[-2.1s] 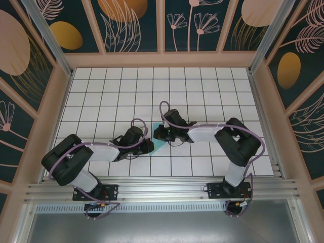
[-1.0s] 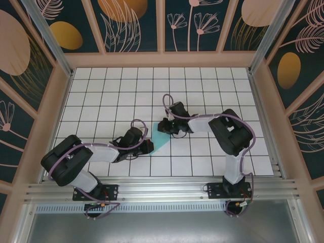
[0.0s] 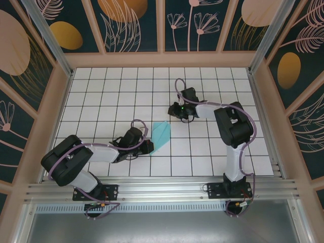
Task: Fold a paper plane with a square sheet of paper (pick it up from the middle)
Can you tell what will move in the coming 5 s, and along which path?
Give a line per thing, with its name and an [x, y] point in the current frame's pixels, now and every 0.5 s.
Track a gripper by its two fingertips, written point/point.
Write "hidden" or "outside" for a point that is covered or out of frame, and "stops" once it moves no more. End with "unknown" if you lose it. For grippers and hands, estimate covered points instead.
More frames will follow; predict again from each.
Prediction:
robot's left gripper: [153, 147]/[153, 147] [153, 147]/[153, 147] [150, 149]/[151, 149] [159, 141]/[160, 140] [158, 140]/[160, 139] [154, 146]/[156, 145] [153, 149]/[155, 148] [151, 152]/[153, 151] [148, 154]/[150, 154] [141, 148]/[145, 147] [152, 141]/[155, 140]
robot's right gripper: [169, 113]/[171, 114] [158, 127]/[159, 127] [159, 132]/[160, 133] stops

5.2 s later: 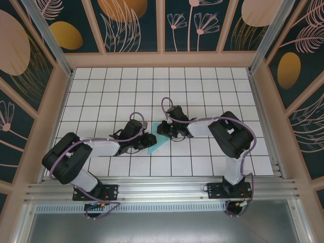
robot's left gripper: [154, 142]/[157, 141] [152, 145]/[154, 144] [152, 145]/[154, 144] [152, 145]/[153, 145] [152, 145]/[153, 145] [152, 145]/[153, 145] [152, 145]/[154, 144] [152, 142]/[155, 141] [161, 132]/[163, 131] [159, 140]/[161, 139] [151, 147]/[153, 146]
robot's right gripper: [158, 132]/[159, 132] [157, 131]/[158, 132] [154, 134]/[155, 134] [161, 126]/[162, 126] [163, 122]/[164, 123] [166, 116]/[167, 117] [159, 128]/[160, 128] stops

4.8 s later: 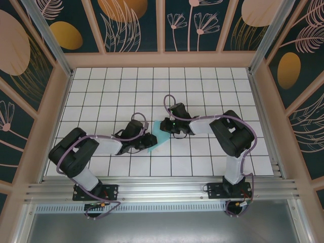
robot's left gripper: [155, 143]/[157, 142] [146, 151]/[149, 150] [151, 132]/[155, 131] [148, 130]/[152, 130] [143, 129]/[149, 128] [143, 130]/[151, 130] [146, 135]/[154, 134] [148, 137]/[153, 137] [148, 140]/[153, 140] [150, 142]/[154, 141] [151, 142]/[155, 140]
robot's right gripper: [161, 128]/[162, 128] [160, 128]/[162, 128] [161, 122]/[164, 122] [169, 133]/[174, 136] [167, 133]/[172, 135] [166, 135]/[171, 138] [165, 135]/[170, 139] [163, 135]/[168, 139] [162, 134]/[167, 138] [160, 134]/[165, 138] [158, 134]/[162, 137]

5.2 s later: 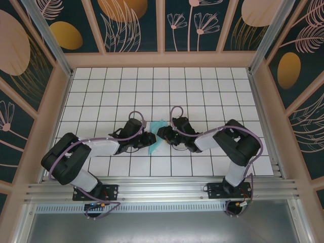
turquoise folded paper: [157, 135] [156, 134] [155, 134] [154, 134] [154, 134] [154, 134] [161, 131] [164, 133] [163, 139] [156, 137] [156, 137]
robot's left gripper: [152, 141]/[156, 140] [149, 142]/[154, 140] [145, 138]/[150, 137] [145, 139]/[148, 138] [145, 139]/[148, 139] [144, 139]/[148, 139] [136, 131]/[143, 129] [126, 130]/[133, 127] [118, 133]/[125, 129] [122, 136]/[130, 132] [135, 139]/[143, 135]
robot's right gripper: [157, 133]/[161, 136] [155, 133]/[159, 135] [155, 133]/[159, 135] [153, 132]/[157, 134] [151, 132]/[155, 134] [152, 133]/[154, 134] [158, 127]/[159, 127] [179, 126]/[180, 126] [159, 134]/[163, 133] [149, 130]/[160, 129] [163, 135]/[165, 136]

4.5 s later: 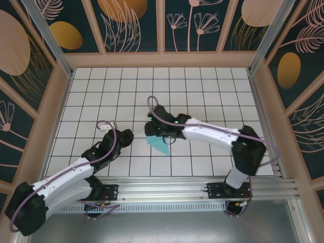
robot's left gripper: [122, 136]/[130, 132] [135, 139]/[143, 135] [139, 139]/[147, 136] [141, 139]/[149, 136] [144, 140]/[152, 137] [149, 140]/[156, 135] [149, 140]/[155, 135] [152, 140]/[157, 137] [156, 137]/[157, 137] stops
robot's right gripper: [149, 130]/[160, 129] [164, 135]/[165, 136] [162, 140]/[163, 141] [165, 143]/[167, 143] [166, 143]/[167, 143] [166, 143]/[167, 143] [166, 143]/[167, 143] [166, 142]/[167, 143] [166, 141]/[168, 143] [169, 135]/[174, 135] [166, 143]/[171, 140]

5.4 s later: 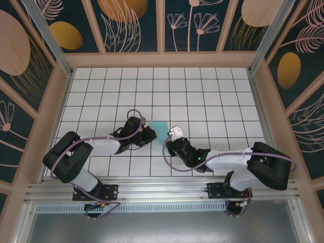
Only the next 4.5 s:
robot's left gripper: [156, 136]/[156, 136] [156, 137]/[156, 137] [156, 136]/[157, 135] [156, 136]/[157, 136] [156, 136]/[157, 136] [148, 134]/[155, 130] [141, 130]/[150, 124] [143, 133]/[151, 128] [146, 134]/[154, 129] [155, 136]/[162, 132]
robot's right gripper: [168, 139]/[173, 137] [165, 149]/[171, 144] [164, 148]/[168, 143] [164, 146]/[167, 143] [164, 145]/[166, 144] [163, 145]/[163, 145] [161, 144]/[161, 144] stops

